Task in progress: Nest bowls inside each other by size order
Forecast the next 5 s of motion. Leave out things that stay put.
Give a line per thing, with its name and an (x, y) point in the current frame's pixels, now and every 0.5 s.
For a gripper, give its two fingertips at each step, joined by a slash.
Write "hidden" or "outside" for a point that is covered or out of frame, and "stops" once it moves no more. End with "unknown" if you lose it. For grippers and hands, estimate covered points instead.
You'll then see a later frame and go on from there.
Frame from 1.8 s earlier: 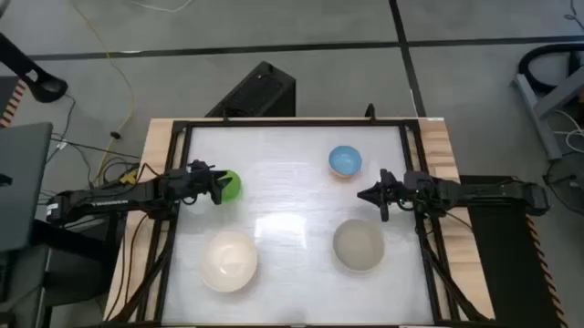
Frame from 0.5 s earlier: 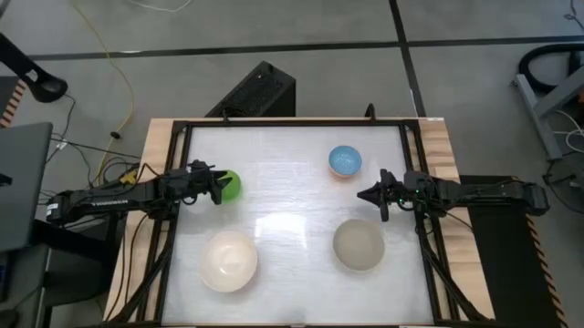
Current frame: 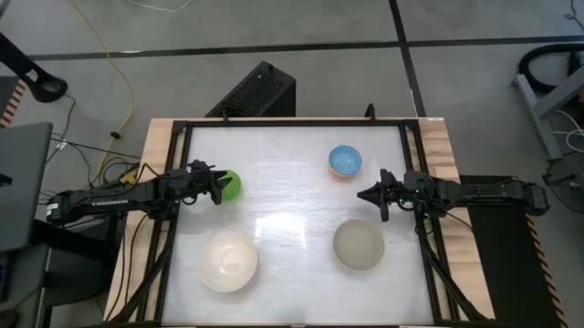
grey bowl: (359, 245) (359, 245) (359, 245) (359, 245) (359, 245) (359, 245) (357, 245) (352, 244) (315, 242) (267, 247) (237, 257)
right gripper: (357, 194)/(357, 196) (356, 192)/(356, 194) (357, 191)/(357, 193) (359, 198)/(359, 202) (360, 209)/(360, 218) (360, 214)/(362, 225) (358, 218)/(361, 228) (354, 222)/(355, 226) (323, 219)/(324, 223) (280, 222)/(280, 226) (251, 230)/(251, 234)

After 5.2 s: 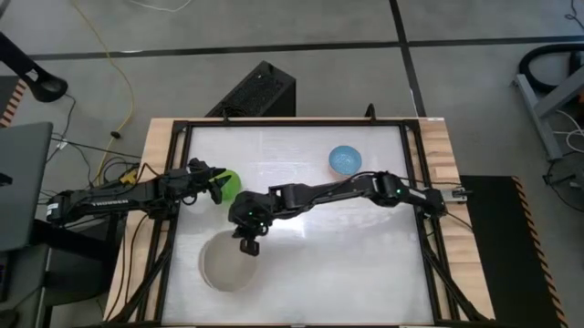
right gripper: (244, 233)/(244, 237) (238, 235)/(238, 238) (234, 235)/(234, 240) (237, 228)/(236, 240) (226, 226)/(224, 235) (218, 224)/(217, 228) (220, 219)/(220, 222) (258, 198)/(259, 202) (317, 164)/(318, 167) (355, 146)/(352, 151) (364, 144)/(356, 153)

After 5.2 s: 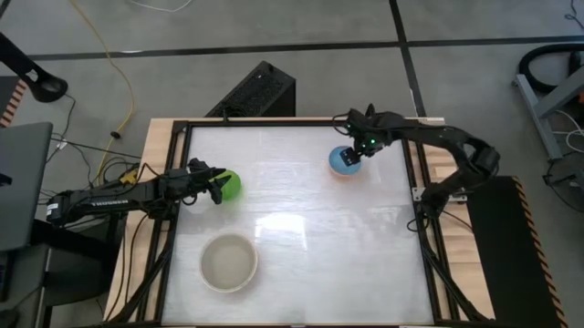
small blue bowl: (345, 161) (345, 161) (345, 161) (334, 164) (294, 212) (247, 253) (232, 261) (231, 263) (229, 263) (224, 261) (224, 260)
right gripper: (362, 144)/(354, 154) (357, 148)/(349, 157) (353, 150)/(351, 153) (345, 153)/(344, 156) (306, 198)/(306, 202) (255, 236)/(255, 240) (237, 243)/(237, 247) (235, 245)/(235, 249) (234, 242)/(233, 250) (234, 236)/(230, 251) (240, 215)/(238, 229)

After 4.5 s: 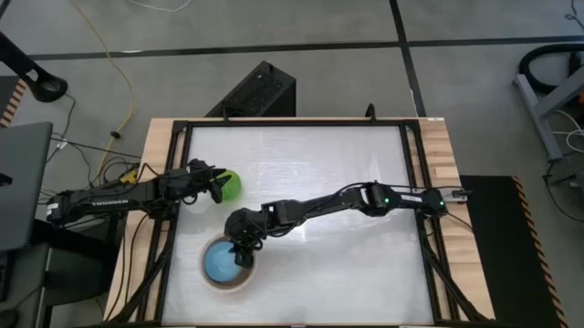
small green bowl: (225, 186) (225, 186) (225, 186) (225, 186) (225, 186) (225, 186) (226, 186) (231, 185) (249, 182) (255, 200) (227, 246)
right gripper: (234, 236)/(230, 251) (240, 215)/(238, 229) (243, 200)/(242, 215) (243, 189)/(242, 205) (236, 183)/(238, 198) (232, 184)/(239, 195) (232, 189)/(237, 196) (238, 192)/(240, 195) (255, 191)/(256, 193) (262, 211)/(264, 213) (235, 260)/(237, 262)

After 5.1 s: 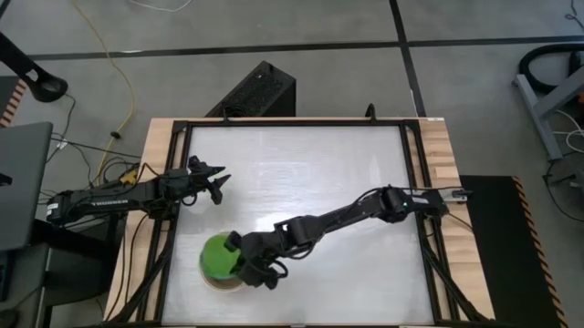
right gripper: (230, 269)/(232, 272) (231, 267)/(232, 270) (234, 265)/(236, 268) (236, 265)/(239, 268) (236, 263)/(240, 269) (235, 258)/(245, 272) (246, 251)/(255, 264) (272, 235)/(279, 244) (311, 210)/(314, 215) (340, 194)/(340, 197) (349, 199)/(349, 201)

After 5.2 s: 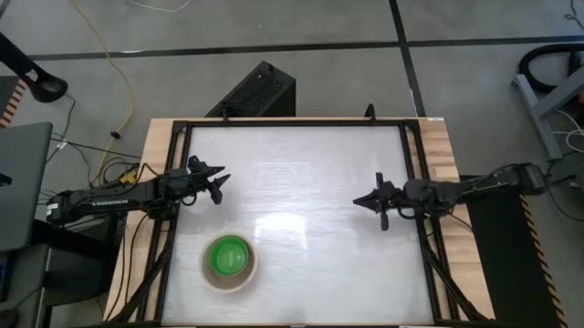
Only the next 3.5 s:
right gripper: (352, 200)/(352, 202) (356, 195)/(356, 197) (359, 190)/(359, 192) stops

